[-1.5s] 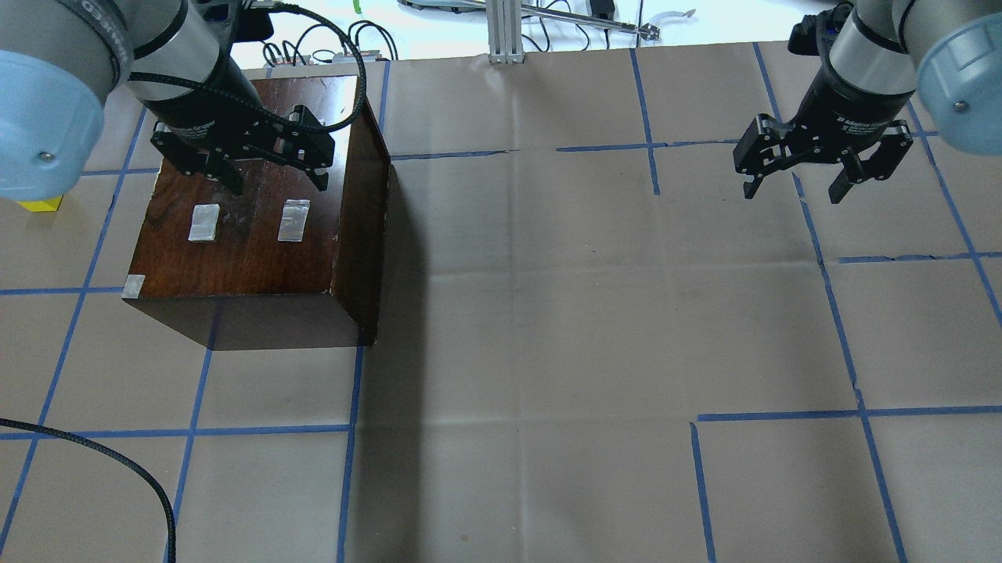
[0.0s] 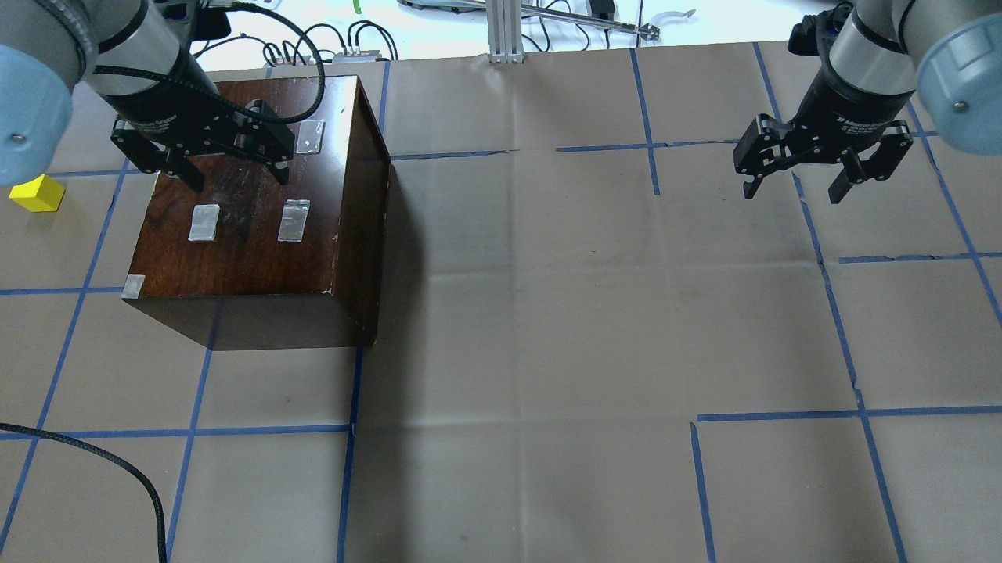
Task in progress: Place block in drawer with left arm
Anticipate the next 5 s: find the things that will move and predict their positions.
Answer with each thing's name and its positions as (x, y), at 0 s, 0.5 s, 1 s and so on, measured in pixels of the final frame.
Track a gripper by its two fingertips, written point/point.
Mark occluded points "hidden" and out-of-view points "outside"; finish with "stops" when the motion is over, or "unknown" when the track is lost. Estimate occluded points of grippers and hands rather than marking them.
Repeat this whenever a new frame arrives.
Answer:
robot's left gripper: (207, 185)/(283, 177) (133, 175)/(206, 163) (60, 177)/(129, 166) (39, 159)/(103, 149) (43, 171)/(95, 154) (78, 181)/(123, 162) (113, 192)/(155, 175) (127, 203)/(167, 186) (136, 209)/(174, 194) (131, 213)/(170, 198) (111, 217)/(150, 204)

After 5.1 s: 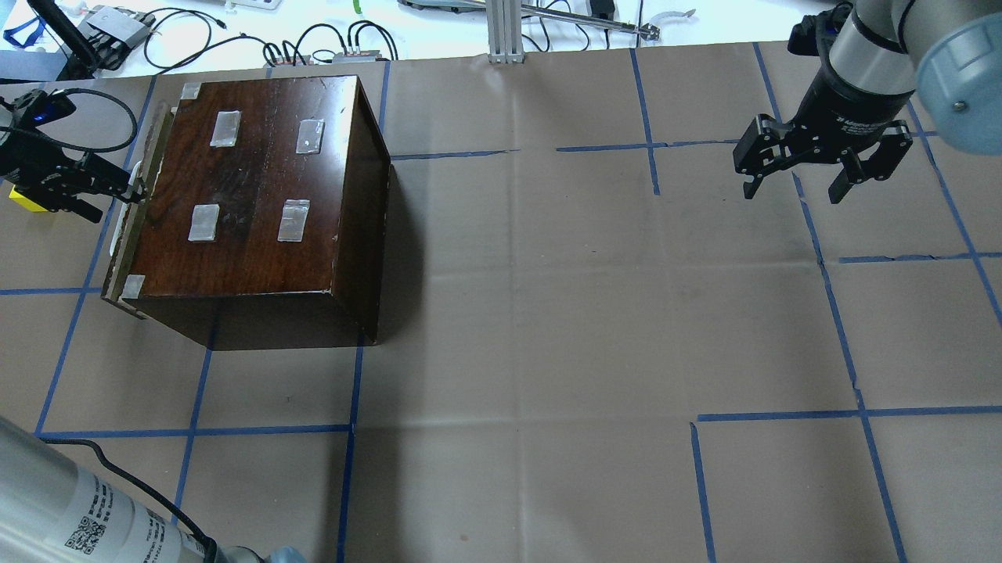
wooden drawer: (199, 211) (180, 213) (161, 214) (144, 216) stops
robot's left gripper: (104, 218)/(144, 206) (70, 220)/(110, 210) (40, 229)/(81, 220) (13, 228)/(56, 220) outside/(30, 209) outside outside outside/(12, 159) (13, 184)/(54, 182) (30, 190)/(57, 189) outside/(20, 170)

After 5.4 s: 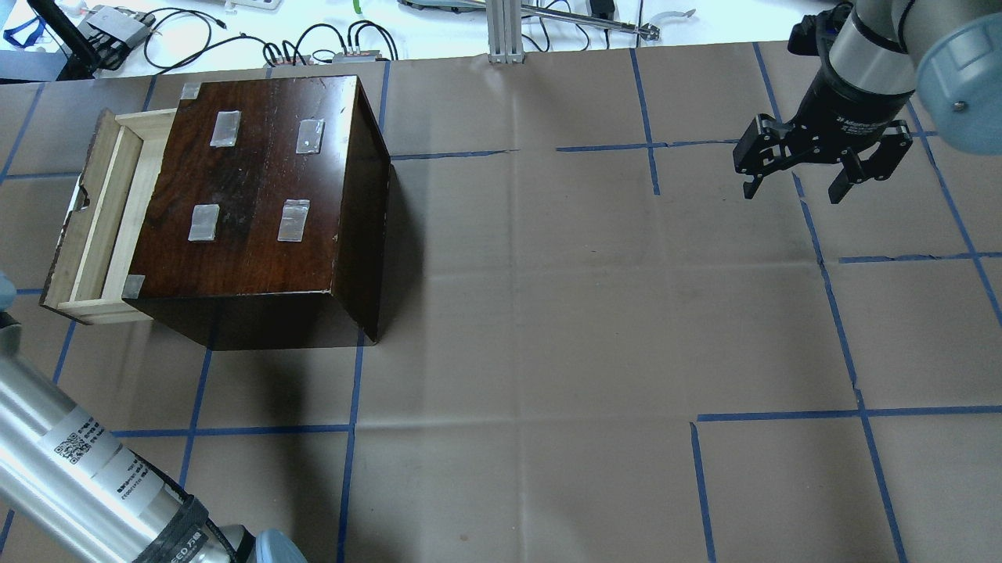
yellow block: hidden hidden (28, 191) (83, 206) (103, 215) (111, 226) (120, 237) (125, 240) stops
robot's left gripper: outside outside (21, 193)/(53, 186) (84, 209)/(120, 203) (96, 216)/(132, 209) (101, 229)/(135, 224) (105, 234)/(139, 229) (79, 221)/(138, 214) (54, 205)/(119, 198) (87, 189)/(160, 175) (180, 187)/(255, 169)

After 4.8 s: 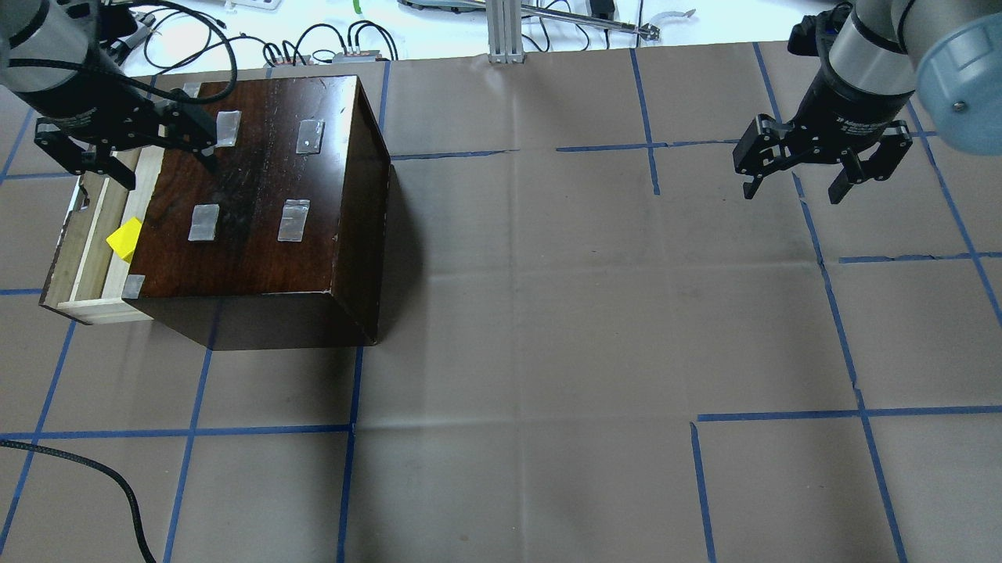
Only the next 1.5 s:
robot's left gripper: (141, 184)/(216, 167) (220, 194)/(297, 177) (240, 203)/(318, 194) (242, 207)/(319, 205)

